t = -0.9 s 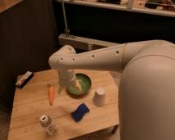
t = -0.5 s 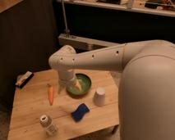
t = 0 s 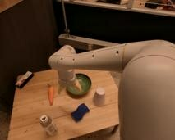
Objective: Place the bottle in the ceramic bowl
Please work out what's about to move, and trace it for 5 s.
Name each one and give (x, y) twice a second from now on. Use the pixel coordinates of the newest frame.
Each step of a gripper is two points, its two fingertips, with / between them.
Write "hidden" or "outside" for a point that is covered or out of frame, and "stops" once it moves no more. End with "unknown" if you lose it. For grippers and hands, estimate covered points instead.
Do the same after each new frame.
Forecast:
clear plastic bottle: (49, 126) (49, 126) (49, 126) (49, 126) (49, 126) (49, 126) (49, 126) (49, 126) (49, 125) (49, 123) (53, 112)
robot's right gripper: (60, 92)/(79, 90) (60, 92)/(79, 90) (60, 92)/(79, 90) (56, 98)/(76, 95) (47, 111)/(68, 105) (39, 115)/(61, 107) (32, 120)/(55, 110) (31, 123)/(54, 111) (39, 122)/(51, 116) (46, 118)/(48, 117) (51, 102)/(52, 102)

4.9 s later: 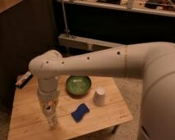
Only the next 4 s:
clear plastic bottle: (51, 116) (62, 96) (72, 76) (82, 60) (84, 66) (81, 73) (79, 77) (78, 79) (79, 81)
robot's right gripper: (50, 107)/(51, 107) (58, 80)/(59, 79) (69, 60)/(71, 60) (83, 54)/(84, 54) (84, 60)/(85, 60) (79, 67)/(80, 67) (77, 70)/(80, 70) (71, 72)/(84, 71) (67, 73)/(86, 71)

